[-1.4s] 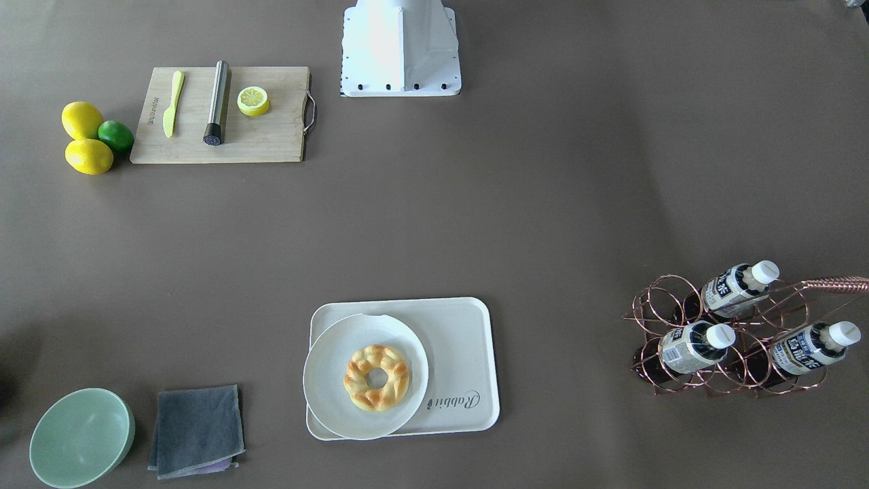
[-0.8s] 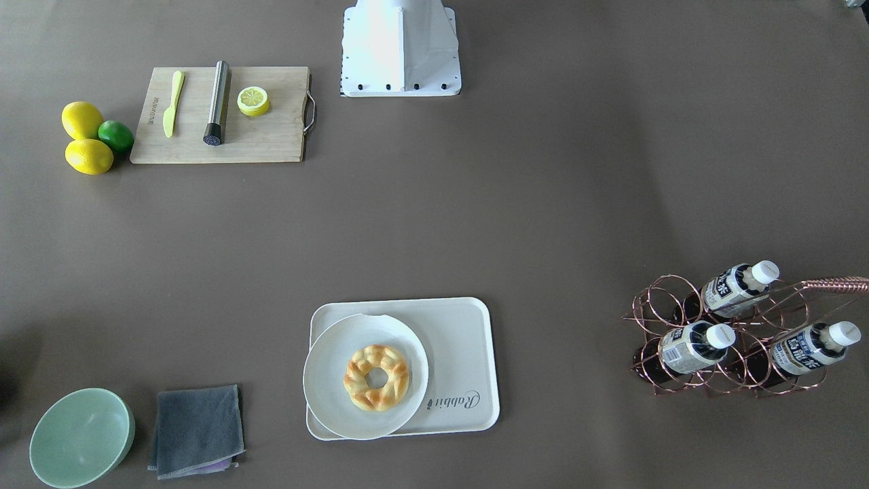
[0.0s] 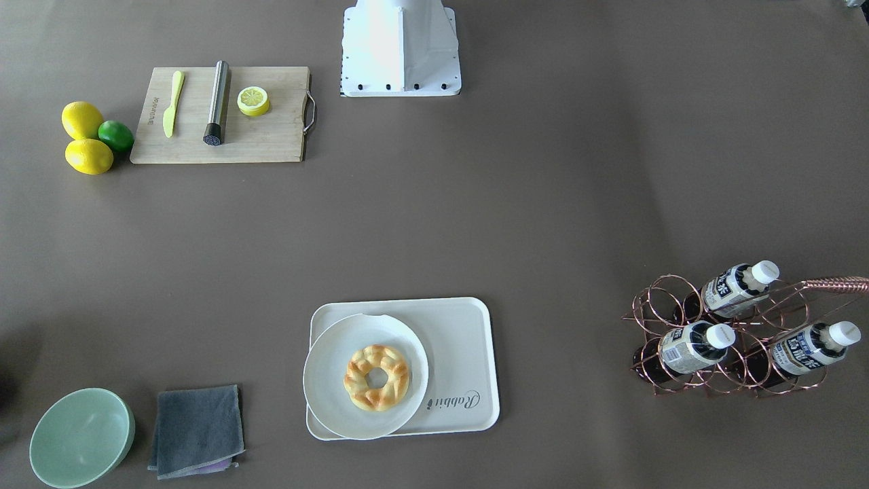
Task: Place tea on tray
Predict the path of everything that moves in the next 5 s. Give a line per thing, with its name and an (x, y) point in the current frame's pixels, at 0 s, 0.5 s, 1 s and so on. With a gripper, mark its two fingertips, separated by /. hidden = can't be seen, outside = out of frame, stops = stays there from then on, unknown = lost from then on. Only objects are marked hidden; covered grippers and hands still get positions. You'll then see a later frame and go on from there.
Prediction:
tea bottle with white cap: (728, 291) (728, 291) (728, 291) (728, 291) (728, 291) (727, 290) (726, 289) (714, 281) (640, 237) (566, 192) (499, 158)
tea bottle with white cap: (796, 353) (796, 353) (796, 353) (796, 353) (796, 353) (796, 353) (796, 352) (796, 349) (795, 343) (794, 336) (793, 331)
robot's left gripper: outside outside/(840, 181) outside/(810, 217) (831, 250)/(766, 243) (811, 276)/(749, 270) (788, 279)/(743, 274) (773, 275)/(745, 271) (797, 262)/(775, 258) (836, 215)/(811, 210) (665, 163)/(643, 158) (507, 124)/(486, 125)

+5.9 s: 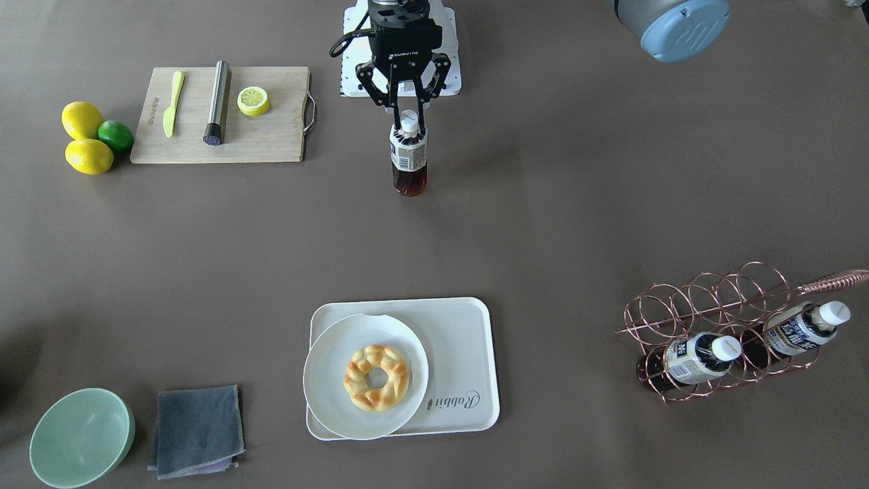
tea bottle with white cap: (409, 155) (408, 154) (407, 153) (407, 153) (407, 153) (407, 153) (407, 153) (407, 153) (407, 153) (407, 153) (427, 213)
robot's left gripper: (420, 124)/(391, 128) (427, 116)/(377, 121) (443, 134)/(389, 136) (533, 156)/(475, 154) (652, 188)/(591, 180) (730, 196)/(668, 186) (742, 199)/(678, 188) (740, 200)/(676, 189) (739, 203)/(675, 192) (753, 205)/(688, 194) (864, 196)/(797, 180)
robot's right gripper: outside outside outside (100, 220)/(43, 232) (266, 182)/(213, 190) (386, 125)/(332, 133) (421, 114)/(370, 121) (424, 118)/(378, 123) (415, 119)/(396, 121) (407, 131)/(386, 133) (426, 195)/(403, 197)

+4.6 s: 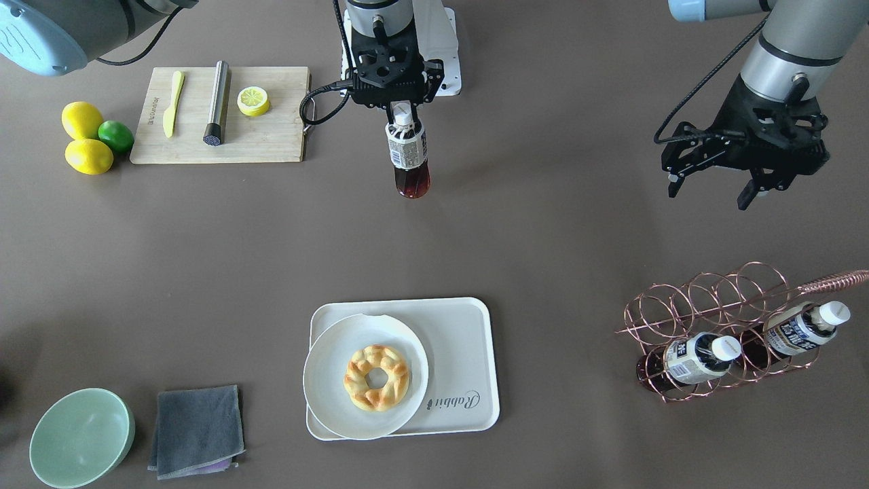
tea bottle with white cap: (407, 153) (433, 231) (459, 308) (462, 334) (463, 348) stops
robot's left gripper: (772, 205)/(707, 193) outside/(820, 176) outside outside outside outside outside outside outside outside outside
robot's right gripper: (402, 143)/(381, 145) (439, 211)/(415, 213) (476, 281)/(451, 281) (479, 313)/(455, 312) (481, 320)/(455, 319) (500, 307)/(430, 307) (311, 304)/(237, 315) (23, 272)/outside outside outside outside

